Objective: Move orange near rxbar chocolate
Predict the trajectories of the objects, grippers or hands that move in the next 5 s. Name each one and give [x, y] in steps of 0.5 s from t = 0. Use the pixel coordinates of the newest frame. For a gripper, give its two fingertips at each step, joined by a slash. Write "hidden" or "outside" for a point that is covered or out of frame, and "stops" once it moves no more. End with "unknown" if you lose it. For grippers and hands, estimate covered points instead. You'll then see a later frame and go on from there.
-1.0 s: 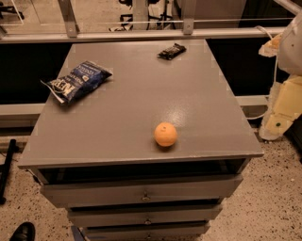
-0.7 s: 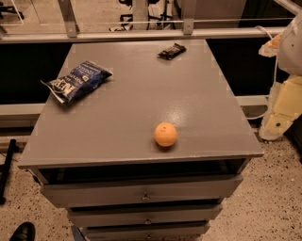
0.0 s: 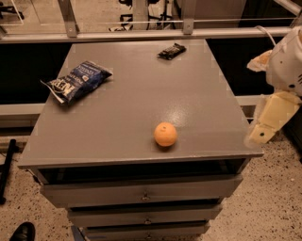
orange: [166, 134] [166, 134] [166, 134] [166, 134] [166, 134] [163, 131] [168, 115] [172, 100] [176, 90] [186, 66] [186, 48]
robot gripper with yellow fingers: [249, 144]/[248, 66] [224, 152]/[226, 80] [199, 161]/[203, 94] [177, 162]/[184, 108] [165, 150]/[169, 120] [160, 142]/[164, 120] [163, 125]/[168, 106] [168, 111]/[172, 91] [171, 101]/[176, 81] [181, 75]/[186, 59] [181, 56]/[186, 42]

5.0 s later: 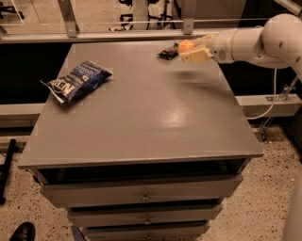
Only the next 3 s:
orange: [186, 48] [181, 40] [178, 41] [180, 46] [181, 49] stops
robot gripper with yellow fingers: [181, 56]/[186, 42] [176, 48]/[181, 34] [173, 49]/[178, 36] [176, 54]/[181, 41] [177, 56]/[182, 43] [176, 59]/[184, 44] [172, 65]/[186, 40]

